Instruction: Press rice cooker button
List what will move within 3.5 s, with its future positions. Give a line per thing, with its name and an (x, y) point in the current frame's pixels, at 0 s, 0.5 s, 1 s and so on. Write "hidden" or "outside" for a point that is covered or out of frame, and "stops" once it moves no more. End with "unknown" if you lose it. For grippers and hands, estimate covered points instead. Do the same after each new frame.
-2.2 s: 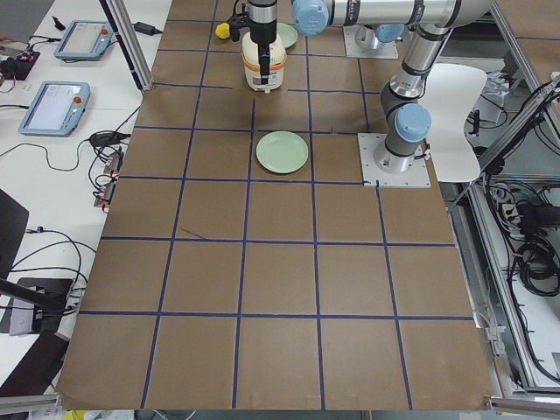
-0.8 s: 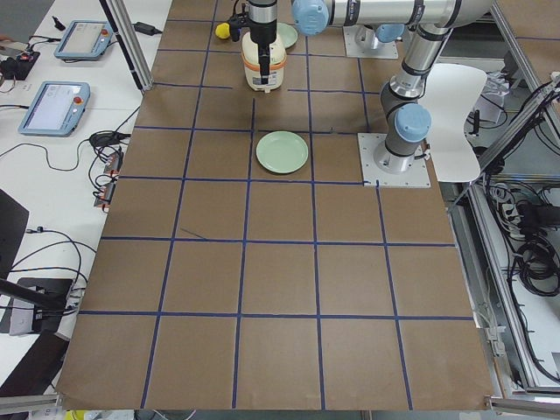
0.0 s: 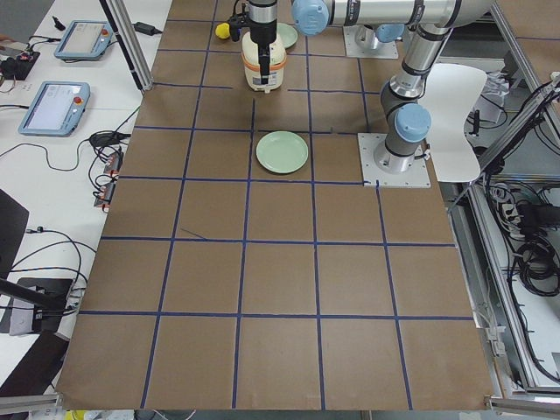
white rice cooker lid: (264, 46) (265, 39) (266, 32) stops

